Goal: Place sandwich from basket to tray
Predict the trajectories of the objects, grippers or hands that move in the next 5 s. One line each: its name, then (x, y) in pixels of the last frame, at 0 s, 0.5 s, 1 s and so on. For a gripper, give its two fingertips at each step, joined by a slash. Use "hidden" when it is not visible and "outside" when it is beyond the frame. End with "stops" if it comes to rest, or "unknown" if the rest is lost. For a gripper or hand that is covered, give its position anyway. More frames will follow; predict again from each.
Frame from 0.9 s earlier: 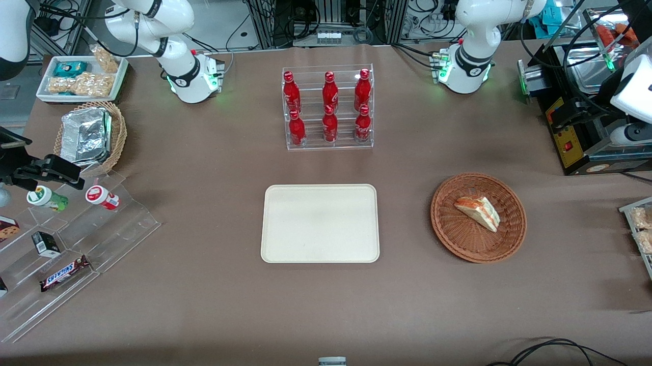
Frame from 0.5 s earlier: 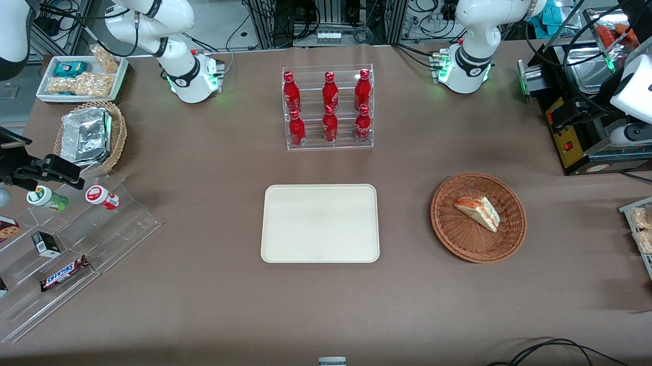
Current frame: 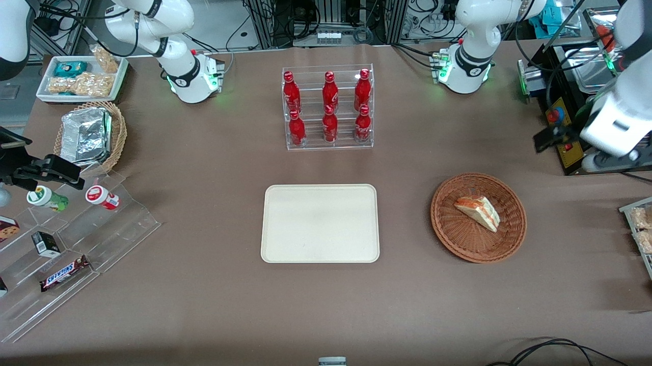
triangular sandwich: (479, 212) (479, 212) (479, 212) (479, 212) (479, 210) (472, 215) (426, 227) (362, 240) (333, 234) (327, 230) (328, 228)
gripper: (539, 149)/(580, 143) (501, 199)/(528, 181) (480, 218)/(496, 195) (475, 213)/(490, 190) (475, 210)/(485, 194) (481, 208)/(484, 204) (422, 216)/(426, 214) (357, 222)/(361, 221) (330, 214)/(335, 214) (317, 213)/(330, 212) (312, 219)/(341, 213)

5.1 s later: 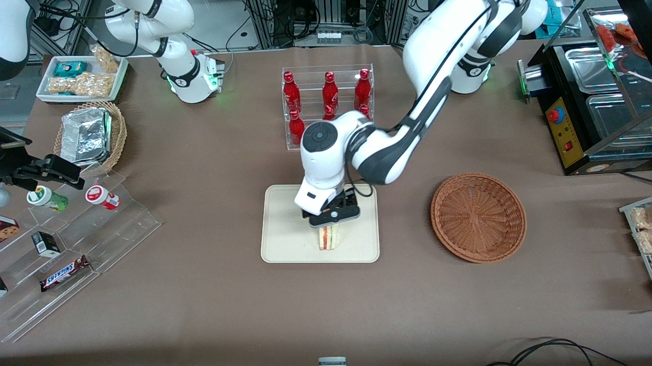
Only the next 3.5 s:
gripper: (316, 220)/(345, 212) (403, 209)/(437, 194) (528, 161)/(569, 145) (564, 136)/(608, 127) (552, 120)/(596, 115) (556, 134)/(601, 129) stops

